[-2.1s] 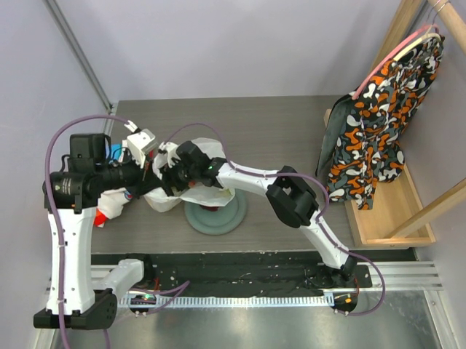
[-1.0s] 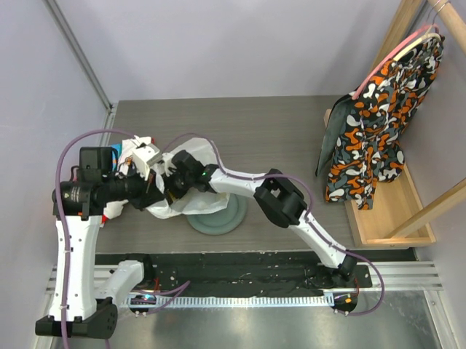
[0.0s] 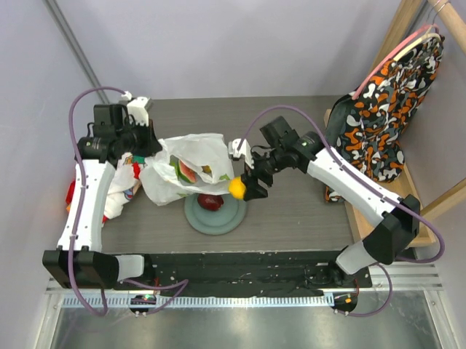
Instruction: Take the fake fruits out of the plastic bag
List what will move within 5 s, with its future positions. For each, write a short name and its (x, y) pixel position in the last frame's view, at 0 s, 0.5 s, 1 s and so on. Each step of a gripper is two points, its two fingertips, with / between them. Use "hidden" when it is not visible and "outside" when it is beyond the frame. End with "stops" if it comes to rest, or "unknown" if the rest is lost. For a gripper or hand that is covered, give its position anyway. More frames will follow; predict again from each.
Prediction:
white plastic bag: (187, 167) (185, 165) (186, 163) (192, 168) (194, 171) (189, 174) (191, 168) (194, 139) (202, 126) (210, 159) (210, 166)
yellow lemon: (237, 188) (236, 183) (232, 184) (230, 195) stops
watermelon slice: (186, 172) (185, 167) (184, 166) (185, 168) (186, 169) (188, 169) (189, 168) hidden hidden (208, 164) (208, 163)
green fruit: (174, 162) (174, 160) hidden hidden hidden hidden hidden hidden hidden (192, 164) (193, 166)
small brown fruit cluster: (206, 169) (204, 163) (201, 160) (204, 164) hidden hidden (202, 163) hidden hidden hidden hidden
robot's left gripper: (160, 147)/(161, 147) (158, 144)/(159, 144) (158, 167)/(159, 167) (161, 180)/(162, 180) (164, 187)/(165, 187) (164, 197)/(165, 197) (165, 187)/(165, 187) (164, 122)/(164, 122) (189, 82)/(190, 82) (178, 158)/(178, 159) (178, 167)/(178, 167)
robot's right gripper: (244, 197)/(244, 179) (238, 195)/(245, 183) (228, 191)/(236, 181) (230, 181)/(240, 166) (204, 180)/(208, 164) (198, 180)/(210, 162) (212, 159)/(213, 158) (241, 102)/(242, 102) (244, 85)/(245, 84) (198, 150)/(198, 149) (210, 170)/(210, 170)

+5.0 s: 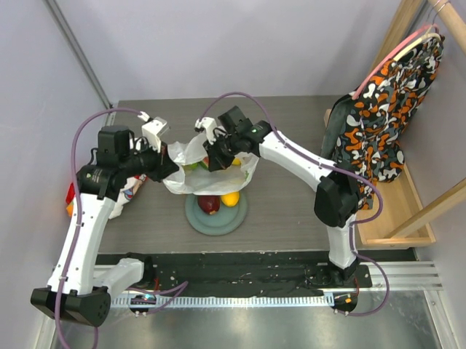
white plastic bag: (210, 166) (207, 164) (206, 154) (203, 158) (199, 169) (196, 171) (195, 168) (195, 162) (194, 160) (195, 160) (203, 169)
yellow pear: (233, 161) (230, 160) (229, 154) (224, 155) (217, 161) (209, 163) (206, 162) (204, 158) (202, 156) (202, 157) (204, 153)
watermelon slice: (208, 163) (206, 161) (209, 156) (209, 158) (203, 167) (198, 169) (195, 169) (193, 170) (193, 171) (193, 172) (197, 171)
robot's left gripper: (178, 167)/(178, 167) (175, 168)/(175, 169) (177, 179)/(178, 179) (183, 190)/(183, 191) (177, 208)/(178, 208) (178, 210)/(179, 211) (179, 211)/(179, 212) (183, 212)/(183, 213) (187, 207)/(187, 207) (187, 212)/(187, 213) (180, 213)/(180, 214)
robot's right gripper: (209, 171)/(210, 170) (209, 167)/(217, 161) (219, 153)/(233, 141) (223, 152)/(238, 137) (217, 164)/(231, 149) (204, 159)/(218, 144) (207, 163)/(222, 146) (197, 156)/(215, 144) (197, 153)/(212, 146) (199, 154)/(212, 147) (199, 150)/(212, 141)

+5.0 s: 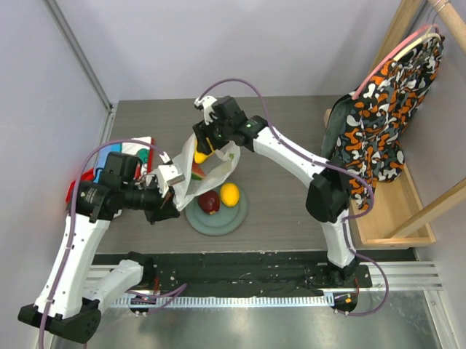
white plastic bag: (203, 169) (196, 165) (192, 164) (193, 164) (196, 166) (198, 167) (216, 130) (244, 132) (258, 159) (262, 167) (261, 167)
yellow pear: (203, 153) (217, 162) (233, 214) stops
watermelon slice: (197, 171) (199, 169) (195, 164) (194, 162) (199, 170) (201, 171) hidden (255, 137) (255, 160) (255, 165) (255, 163)
yellow starfruit: hidden hidden hidden hidden hidden hidden hidden (233, 138) (234, 159) (235, 165) (236, 164)
green fruit: hidden hidden hidden hidden hidden hidden hidden (244, 132) hidden hidden (242, 156)
small brown fruit cluster: hidden (199, 156) (200, 156) (199, 156) (201, 157) (203, 158) (230, 120) (262, 122) hidden hidden (273, 160)
robot's left gripper: (180, 213)/(180, 214) (176, 178)/(176, 178) (169, 155)/(170, 155) (163, 156)/(163, 156) (169, 176)/(170, 176) (169, 186)/(170, 186) (180, 104)/(180, 104) (213, 142)/(213, 142) (217, 158)/(217, 159) (223, 147)/(224, 147) (227, 164)/(227, 164)
robot's right gripper: (199, 150)/(212, 141) (219, 165)/(224, 148) (235, 217)/(230, 200) (230, 217)/(221, 196) (218, 179)/(218, 149) (218, 159)/(226, 137) (249, 77)/(249, 77) (285, 129)/(285, 128) (283, 164)/(295, 152) (258, 173)/(259, 171) (251, 159)/(262, 152)

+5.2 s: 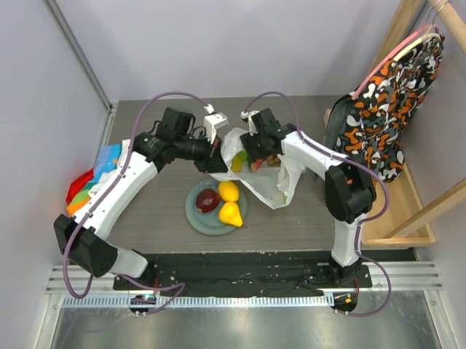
white plastic bag: (261, 167) (253, 156) (250, 159) (245, 157) (235, 161) (234, 164) (231, 163) (229, 161) (229, 162) (230, 160) (230, 152)
watermelon slice: (256, 163) (248, 160) (241, 163) (238, 164) hidden (226, 161) hidden hidden (224, 160) (226, 160) (223, 174)
green fruit: (242, 156) (239, 157) (236, 161) hidden hidden hidden hidden hidden hidden hidden (217, 154)
robot's left gripper: (228, 169)/(228, 170) (229, 177)/(229, 177) (230, 184)/(230, 184) (232, 172)/(232, 173) (232, 172)/(232, 173) (212, 175)/(212, 176) (206, 182)/(206, 182) (209, 188)/(209, 188) (209, 189)/(209, 189) (206, 168)/(206, 168) (201, 122)/(201, 122)
robot's right gripper: (250, 160)/(263, 154) (247, 158)/(259, 155) (238, 162)/(250, 159) (229, 165)/(244, 161) (222, 170)/(229, 168) (231, 157)/(231, 157) (220, 163)/(232, 158) (217, 163)/(232, 159) (216, 164)/(225, 160) (224, 153)/(231, 147) (250, 190)/(253, 181)

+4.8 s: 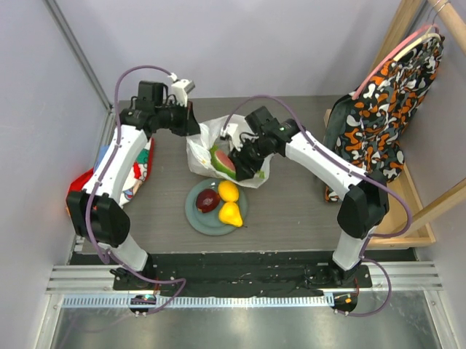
white plastic bag: (229, 152) (233, 151) (237, 151) (235, 151) (234, 151) (234, 152) (235, 152) (233, 160) (231, 164) (216, 168) (216, 171)
watermelon slice: (225, 164) (218, 192) (206, 214) (197, 220) (198, 222) (202, 221) (206, 220) stops
green fruit: (215, 153) (220, 156) (223, 157) (224, 158) (224, 158) (224, 158) (224, 158) (224, 158) hidden hidden hidden
robot's left gripper: (202, 130)/(202, 131) (200, 120)/(201, 120) (197, 123)/(198, 123) (188, 124)/(189, 124) (185, 130)/(185, 130) (185, 131)/(186, 131) (187, 132)/(188, 132) (188, 146)/(188, 147) (185, 181)/(185, 181) (181, 197)/(181, 197) (182, 196)/(182, 197)
robot's right gripper: (238, 178)/(242, 170) (257, 202)/(254, 188) (228, 220)/(224, 208) (209, 226)/(207, 214) (210, 230)/(211, 219) (215, 229)/(217, 218) (213, 226)/(216, 207) (233, 160)/(236, 150) (221, 169)/(229, 161) (212, 164)/(227, 156) (209, 164)/(217, 159)

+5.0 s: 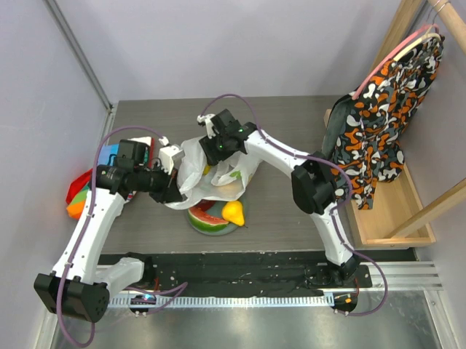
white plastic bag: (216, 171) (216, 166) (214, 163) (211, 161) (209, 160) (211, 160) (233, 145) (264, 162) (271, 154) (260, 148) (257, 150)
yellow starfruit: (207, 169) (197, 169) (196, 167) hidden hidden (207, 166) (255, 146) (263, 141) (237, 177) (221, 194) (215, 208)
green fruit: hidden hidden hidden hidden hidden hidden (224, 150) (265, 153) hidden (269, 144) (262, 146)
robot's left gripper: (182, 197)/(182, 198) (184, 178)/(185, 178) (190, 181)/(190, 181) (192, 181)/(193, 181) (193, 180)/(193, 180) (191, 178)/(191, 178) (192, 163)/(192, 163) (222, 154)/(222, 155) (230, 116)/(231, 116) (214, 112)/(214, 112) (207, 117)/(207, 117)
robot's right gripper: (208, 164)/(218, 158) (197, 178)/(204, 170) (187, 173)/(202, 160) (178, 184)/(192, 172) (172, 177)/(182, 173) (195, 170)/(204, 167) (248, 143)/(258, 142) (268, 145)/(277, 142) (242, 180)/(244, 169) (223, 192)/(224, 182) (216, 212)/(214, 201)

